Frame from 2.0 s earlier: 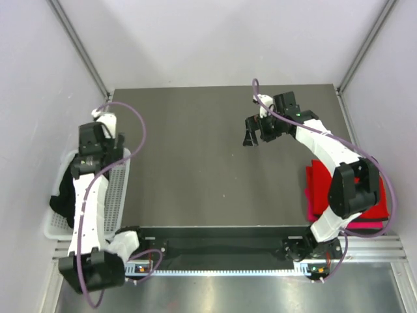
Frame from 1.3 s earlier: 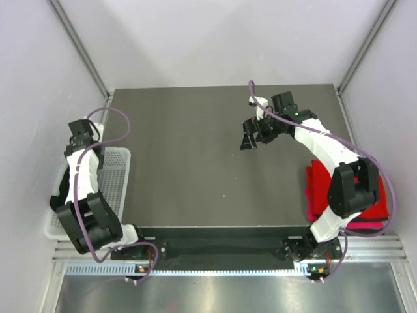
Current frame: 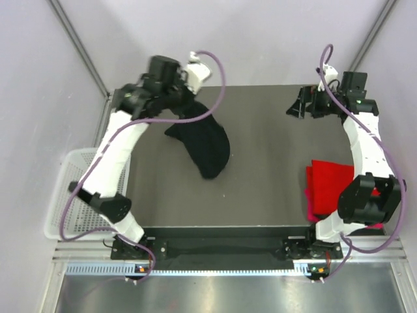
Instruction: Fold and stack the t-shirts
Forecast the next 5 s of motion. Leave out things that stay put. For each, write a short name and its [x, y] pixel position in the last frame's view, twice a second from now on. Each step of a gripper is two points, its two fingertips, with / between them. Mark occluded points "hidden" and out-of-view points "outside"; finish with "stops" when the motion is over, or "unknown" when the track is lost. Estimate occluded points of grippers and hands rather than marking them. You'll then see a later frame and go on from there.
black t-shirt with blue star print: [203, 138] [200, 155] [200, 155] [202, 153] [212, 143] [222, 146] [233, 167] stops
robot's left gripper: [188, 104]/[188, 104] [194, 134]/[201, 141] [158, 157]/[166, 162] [155, 158]/[163, 162] [151, 156]/[160, 161] stops
robot's right gripper: [286, 112]/[303, 110] [247, 141]/[260, 127] [234, 142]/[245, 136] [234, 148]/[237, 146] [238, 111]/[238, 111] [259, 149]/[264, 136] [251, 155]/[254, 143] [259, 165]/[263, 154] [279, 181]/[280, 167] [275, 182]/[275, 168] [275, 181]/[275, 172]

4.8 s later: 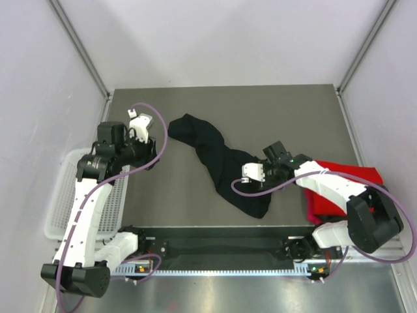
black t-shirt with blue star print: [233, 167] [233, 167] [234, 141] [233, 137] [232, 138] [232, 137] [231, 130] [227, 137] [223, 145] stops
robot's left gripper: [150, 155]/[159, 159] [149, 156]/[158, 160] [165, 136]/[175, 138] [183, 112]/[192, 114] [184, 121]/[187, 122] [184, 120]/[184, 120] [177, 110]/[177, 110] [165, 155]/[170, 160] [165, 140]/[174, 144] [161, 115]/[169, 116] [162, 121]/[168, 121]
robot's right gripper: [276, 184]/[275, 172] [272, 170]/[272, 170] [275, 97]/[275, 97] [270, 114]/[270, 114] [269, 116]/[269, 116] [271, 118]/[271, 118] [280, 111]/[280, 110] [293, 105]/[293, 105] [291, 110]/[291, 110] [288, 116]/[288, 115] [286, 120]/[286, 120]

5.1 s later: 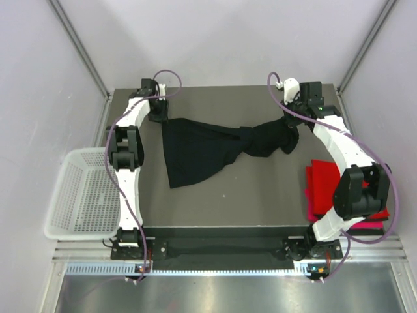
black t-shirt with blue star print: [223, 145] [223, 145] [219, 136] [227, 135] [214, 125] [219, 143] [225, 150] [213, 116] [232, 136] [233, 144] [227, 148]
robot's left gripper: [161, 123]/[168, 123] [164, 122]/[166, 122] [162, 118]/[162, 118] [135, 98]/[135, 98] [131, 64]/[131, 64] [118, 113]/[118, 113] [144, 116]/[144, 116] [126, 73]/[126, 73] [151, 140]/[151, 140] [141, 111]/[141, 111] [116, 97]/[116, 97]
robot's right gripper: [286, 120]/[286, 120] [285, 120]/[286, 120] [290, 113]/[291, 112] [314, 114]/[314, 114] [307, 79]/[308, 79] [314, 132]/[314, 132] [293, 123]/[294, 123] [309, 88]/[310, 88] [285, 137]/[285, 137] [293, 115]/[293, 115] [300, 111]/[301, 111]

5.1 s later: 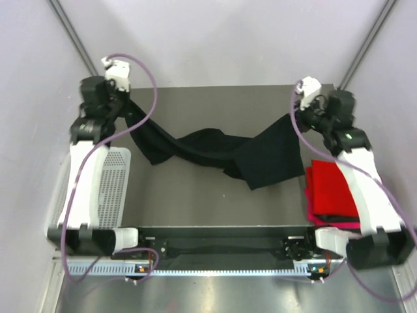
black t-shirt with blue star print: [225, 149] [224, 154] [223, 154] [223, 154] [223, 154] [223, 154] [222, 153] [223, 144] [230, 124] [233, 122] [228, 146]
robot's left gripper: [126, 100]/[126, 100] [144, 115]/[144, 115] [144, 123]/[144, 123] [144, 126]/[144, 126] [144, 127]/[144, 127] [145, 128]/[145, 128] [143, 128]/[143, 128] [130, 96]/[130, 96] [117, 69]/[117, 69] [87, 57]/[87, 57] [39, 57]/[39, 57]
robot's right gripper: [290, 115]/[290, 115] [268, 114]/[274, 111] [278, 143]/[285, 138] [279, 158]/[285, 154] [282, 161]/[289, 157] [284, 161]/[287, 159] [288, 160]/[288, 160] [314, 94]/[314, 94] [340, 69]/[340, 69] [414, 56]/[414, 56] outside

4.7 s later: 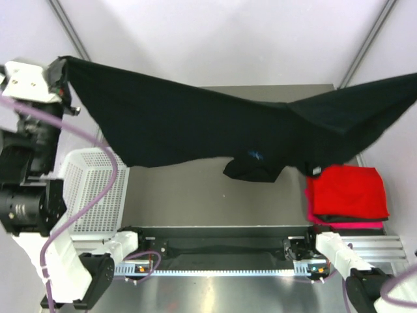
black t-shirt with blue star print: [233, 127] [224, 163] [223, 173] [222, 172] [224, 150] [224, 150] [223, 147] [236, 139] [242, 152] [212, 198] [174, 216]
robot's left gripper: [63, 56]/[63, 56] [16, 50]/[16, 50] [112, 79]/[112, 79] [143, 107]/[143, 107] [144, 91]/[144, 91] [145, 91]/[145, 91] [142, 78]/[142, 78] [109, 63]/[109, 63] [50, 85]/[50, 85] [1, 58]/[1, 58] [118, 96]/[118, 96]
robot's right gripper: outside outside [368, 52]/[368, 52] [311, 88]/[311, 87] [307, 64]/[307, 64] [300, 77]/[301, 77] [306, 73]/[306, 73] [356, 52]/[356, 52] outside outside [306, 86]/[306, 85]

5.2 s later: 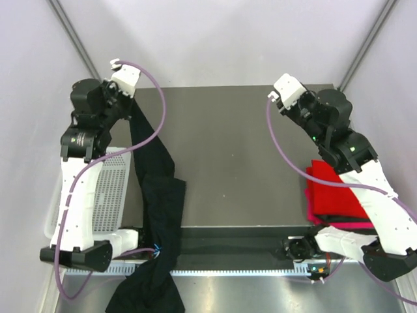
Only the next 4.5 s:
black t-shirt with blue star print: [155, 225] [173, 204] [182, 205] [182, 207] [188, 198] [207, 166] [221, 141] [223, 148] [223, 176] [222, 180]
robot's left gripper: [131, 95]/[131, 95] [183, 59]/[183, 59] [128, 85]/[128, 85] [136, 119]/[136, 119] [130, 127]/[130, 127] [130, 112]/[130, 112] [114, 73]/[114, 73] [106, 95]/[106, 95] [143, 134]/[143, 134] [150, 132]/[150, 132]
robot's right gripper: [290, 99]/[297, 93] [260, 142]/[268, 130] [256, 156]/[263, 145] [244, 170]/[250, 161] [228, 161]/[234, 153] [246, 136]/[246, 136] [330, 62]/[331, 62] [342, 89]/[343, 88] [276, 132]/[276, 131] [262, 136]/[267, 130]

